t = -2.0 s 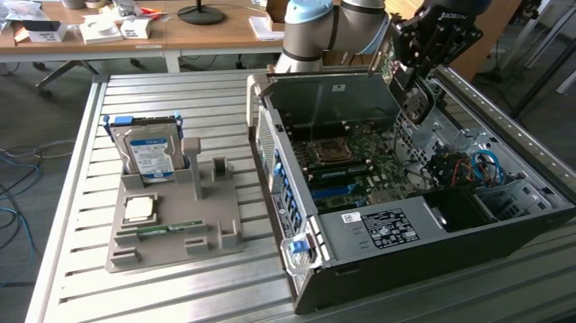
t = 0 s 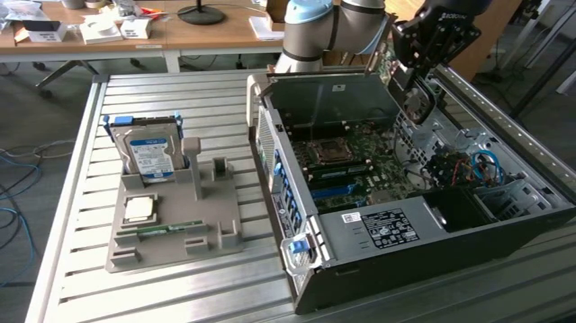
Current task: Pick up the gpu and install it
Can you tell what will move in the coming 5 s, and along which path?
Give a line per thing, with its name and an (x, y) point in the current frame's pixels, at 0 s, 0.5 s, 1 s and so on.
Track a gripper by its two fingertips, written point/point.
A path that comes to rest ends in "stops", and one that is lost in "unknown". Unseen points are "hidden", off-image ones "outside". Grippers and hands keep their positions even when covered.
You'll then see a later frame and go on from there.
graphics card: (404, 85) (403, 85) (402, 85) (401, 85) (400, 85) (398, 85) (397, 85) (396, 85) stops

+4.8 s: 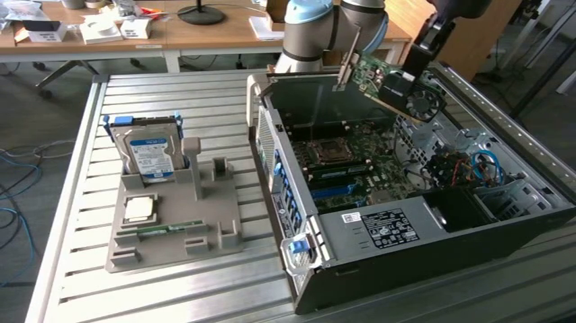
graphics card: (392, 87) (392, 87) (390, 88) (389, 89) (389, 90) (388, 91) (387, 92) (387, 93) stops

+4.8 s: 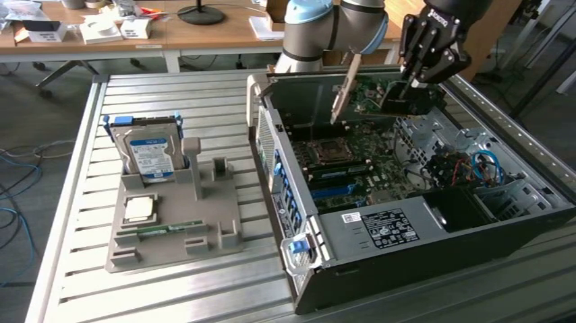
graphics card: (387, 97) (387, 98) (388, 100) (388, 101) (389, 102) (389, 102) (388, 103) (386, 104) (384, 105) (381, 108) (378, 110)
gripper: (402, 90)/(407, 96) (402, 90)/(407, 97) (402, 91)/(408, 97) (401, 93)/(407, 100) (401, 94)/(407, 100) (401, 94)/(407, 101) (400, 95)/(406, 101) (398, 96)/(404, 103) (396, 97)/(402, 104) (393, 99)/(399, 106) (389, 101)/(395, 108)

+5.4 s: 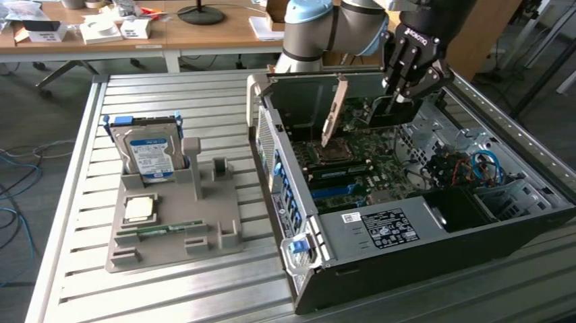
graphics card: (375, 112) (372, 115) (369, 119) (366, 122) (364, 124) (364, 124) (364, 124) (363, 126) (362, 128) stops
gripper: (386, 104)/(392, 110) (381, 107)/(387, 114) (377, 110)/(383, 117) (376, 113)/(382, 120) (376, 114)/(381, 121) (376, 114)/(381, 121) (375, 115)/(381, 122) (374, 118)/(380, 124) (374, 119)/(379, 126) stops

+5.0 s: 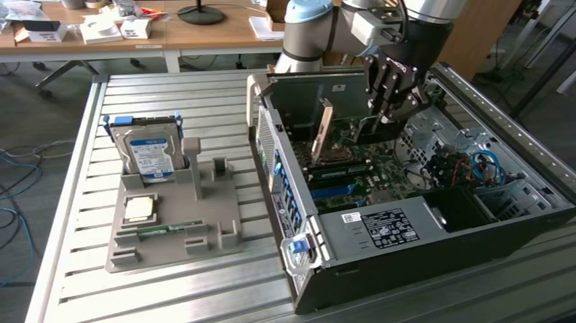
graphics card: (361, 131) (360, 132) (359, 134) (359, 135) (358, 137) (357, 138) (356, 139) stops
gripper: (372, 123)/(378, 129) (372, 125)/(377, 131) (371, 127)/(376, 133) (370, 128)/(375, 135) (370, 129)/(375, 135) (370, 129)/(375, 136) (369, 131)/(374, 137) stops

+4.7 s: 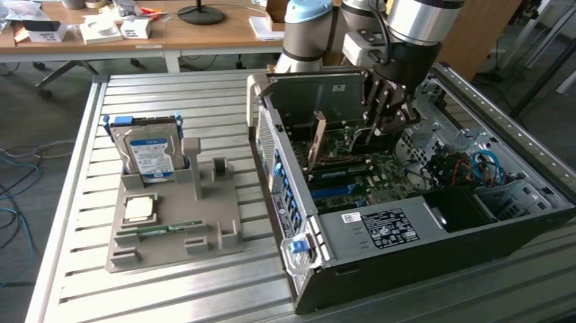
graphics card: (355, 142) (354, 142) (353, 144) (351, 147) (350, 150) (348, 153) (347, 156) (345, 159) (344, 160) (343, 163) (342, 165)
gripper: (368, 133)/(372, 140) (368, 134)/(372, 141) (366, 136)/(371, 143) (365, 140)/(369, 147) (364, 143)/(368, 150) (362, 146)/(367, 152) (360, 149)/(365, 156) (359, 152)/(363, 159) (358, 153)/(362, 160) stops

